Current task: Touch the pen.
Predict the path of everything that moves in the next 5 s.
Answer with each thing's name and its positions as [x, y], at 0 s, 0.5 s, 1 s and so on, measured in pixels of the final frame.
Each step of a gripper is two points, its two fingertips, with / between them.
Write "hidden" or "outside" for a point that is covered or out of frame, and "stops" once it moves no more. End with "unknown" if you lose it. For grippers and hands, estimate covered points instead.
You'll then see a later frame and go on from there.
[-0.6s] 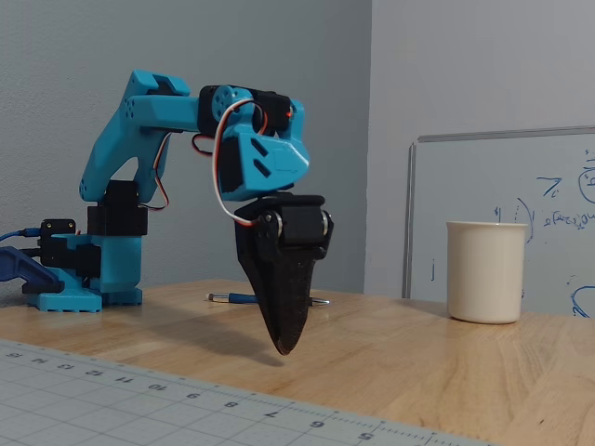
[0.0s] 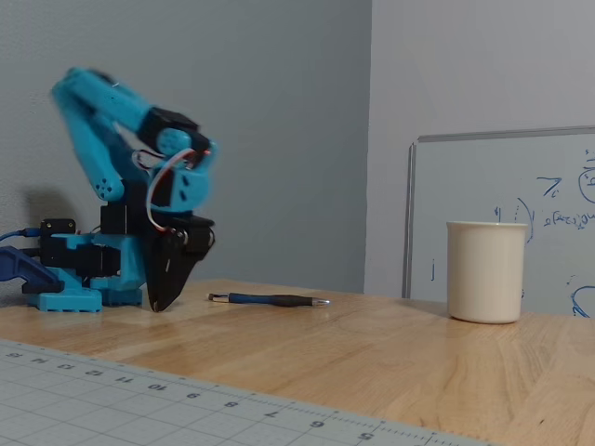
gripper: [155, 316]/[155, 316] [205, 307]/[205, 307] [205, 307]/[205, 307] [212, 302]/[213, 302] [244, 253]/[244, 253] [279, 263]/[279, 263] [279, 276]/[279, 276] [276, 288]/[276, 288] [273, 290]/[274, 290] [270, 294]/[270, 294] [283, 287]/[283, 287]

